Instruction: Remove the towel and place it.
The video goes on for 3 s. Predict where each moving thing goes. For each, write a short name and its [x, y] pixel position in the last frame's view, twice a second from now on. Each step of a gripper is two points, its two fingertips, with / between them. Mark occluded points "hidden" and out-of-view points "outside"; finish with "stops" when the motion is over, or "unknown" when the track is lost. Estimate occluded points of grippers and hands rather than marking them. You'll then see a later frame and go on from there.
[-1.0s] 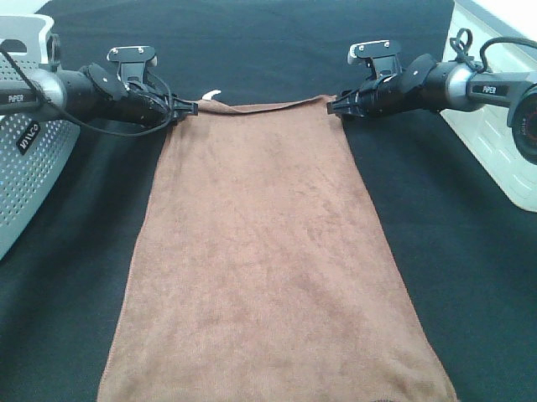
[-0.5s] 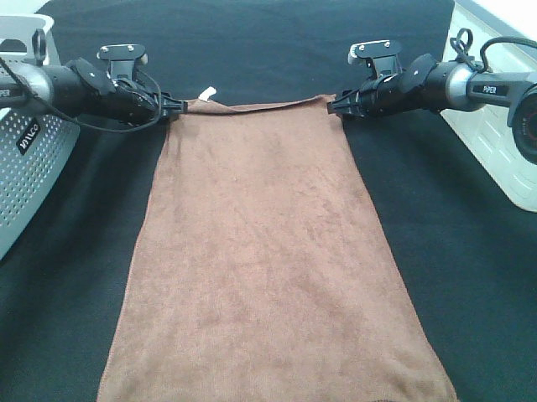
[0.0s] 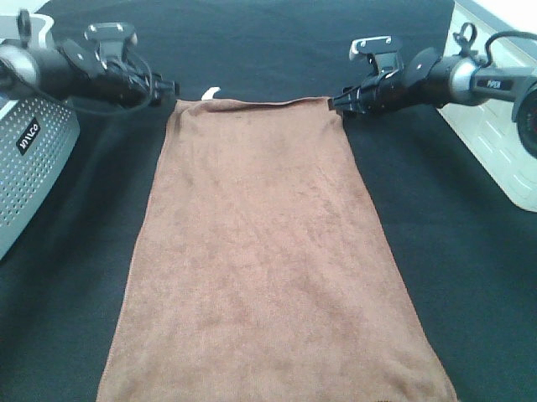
left gripper: [177, 90]/[177, 85] [170, 52]/[172, 46] outside outside outside outside outside
right gripper: [330, 106]/[330, 101] [334, 56]/[335, 48] outside outside outside outside outside

